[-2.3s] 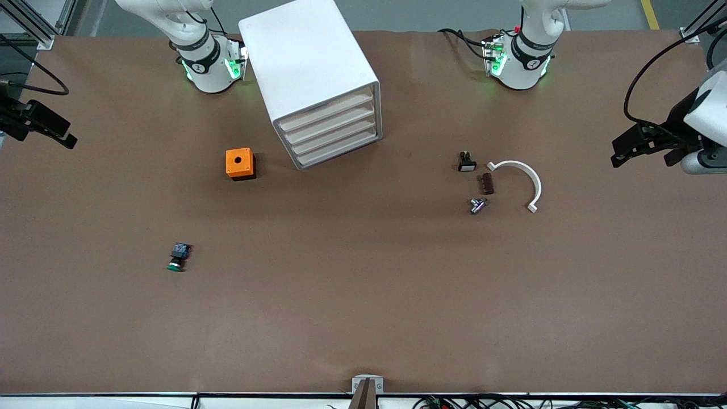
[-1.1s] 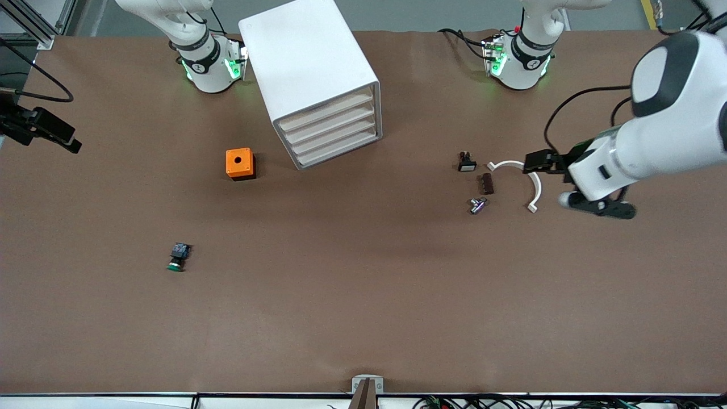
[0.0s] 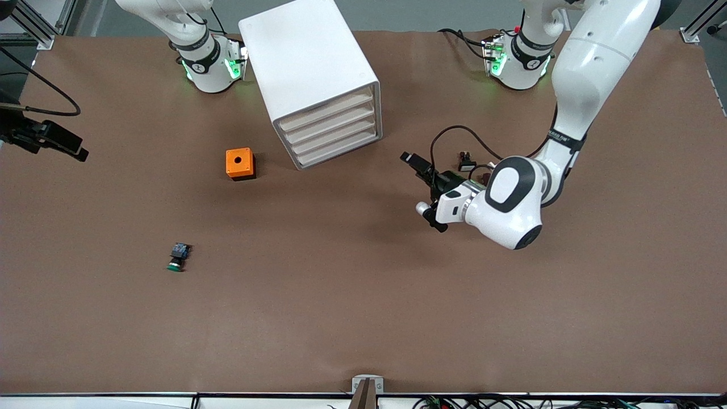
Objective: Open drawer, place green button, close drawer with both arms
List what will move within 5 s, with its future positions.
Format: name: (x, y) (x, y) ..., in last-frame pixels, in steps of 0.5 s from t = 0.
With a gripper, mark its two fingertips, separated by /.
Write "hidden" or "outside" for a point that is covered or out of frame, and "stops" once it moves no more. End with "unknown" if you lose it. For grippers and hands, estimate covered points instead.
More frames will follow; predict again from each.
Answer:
white drawer: (325, 124) (325, 124) (325, 124) (325, 124) (325, 124) (325, 124) (325, 125) (327, 128) (332, 138) (337, 147) (342, 155)
robot's left gripper: (401, 156)/(416, 171) (370, 145)/(378, 160) (352, 136)/(357, 150) (340, 130)/(345, 143) (337, 129)/(341, 142) (328, 129)/(330, 135) (330, 136)/(330, 137) (336, 149)/(336, 150) (341, 162)/(342, 164) (344, 171)/(345, 172) (352, 180)/(352, 182)
robot's right gripper: (41, 150)/(85, 157) (63, 169)/(104, 177) (69, 186)/(107, 195) (97, 197)/(134, 205) (135, 224)/(167, 232) (144, 241)/(175, 248) (155, 244)/(185, 251) (162, 245)/(191, 251) (165, 243)/(193, 250) (174, 247)/(186, 249) (169, 250)/(182, 253)

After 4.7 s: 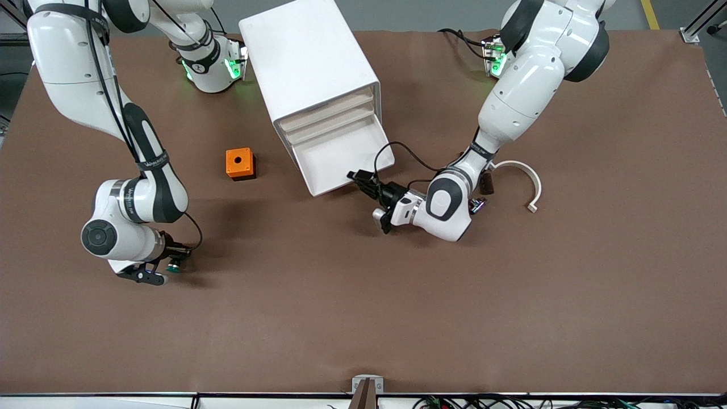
green push button: (177, 259) (166, 254) (194, 224) (251, 194) (303, 181) (333, 179) (341, 174) stops
robot's left gripper: (346, 173)/(347, 175) (352, 181)/(353, 182) (354, 185)/(359, 192) (386, 206)/(400, 215) (410, 216)/(430, 226) (443, 232)/(468, 244) (459, 239)/(487, 248) (463, 249)/(495, 247) (474, 253)/(507, 249) (469, 252)/(503, 248) (460, 250)/(494, 244)
robot's right gripper: (174, 247)/(186, 250) (164, 244)/(178, 246) (175, 205)/(190, 210) (266, 170)/(278, 181) (315, 166)/(323, 178) (340, 167)/(347, 178) (346, 161)/(354, 172) (347, 160)/(354, 171) (345, 158)/(355, 173) (332, 140)/(351, 166) (283, 119)/(306, 150)

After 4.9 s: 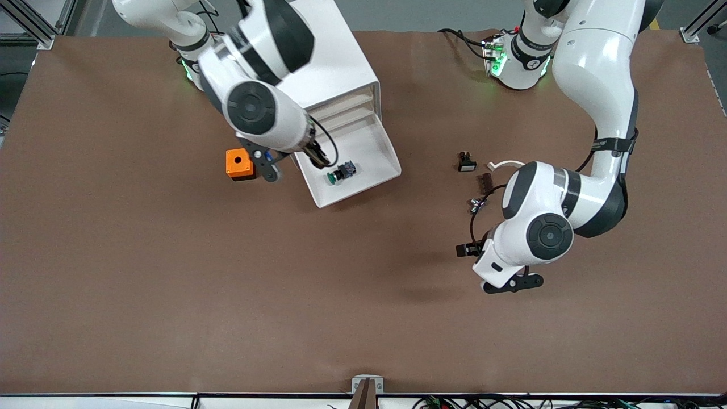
white drawer: (345, 161) (345, 161) (345, 161) (345, 161) (344, 160) (339, 152) (333, 140) (327, 128) stops
robot's left gripper: (465, 251)/(499, 246) (416, 239)/(448, 229) (375, 226)/(404, 216) (360, 220)/(388, 210) (347, 209)/(375, 198) (334, 194)/(361, 183) (319, 178)/(346, 168) (309, 166)/(335, 156) (305, 164)/(331, 153) (306, 173)/(332, 163) (355, 221)/(385, 214)
robot's right gripper: (301, 124)/(322, 155) (205, 105)/(239, 130) (112, 112)/(151, 123) (65, 121)/(106, 125) (44, 128)/(89, 130) (34, 127)/(80, 128) (23, 125)/(71, 127) (14, 123)/(63, 126) stops

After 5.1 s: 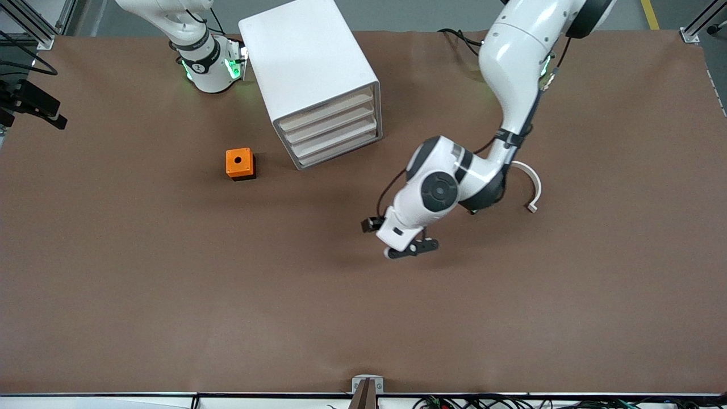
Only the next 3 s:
robot's left gripper: (367, 227)/(397, 221) (424, 247)/(458, 245) (507, 255)/(544, 255) (571, 227)/(614, 224) (606, 186)/(652, 183) (620, 158)/(667, 155) (621, 144)/(668, 141)

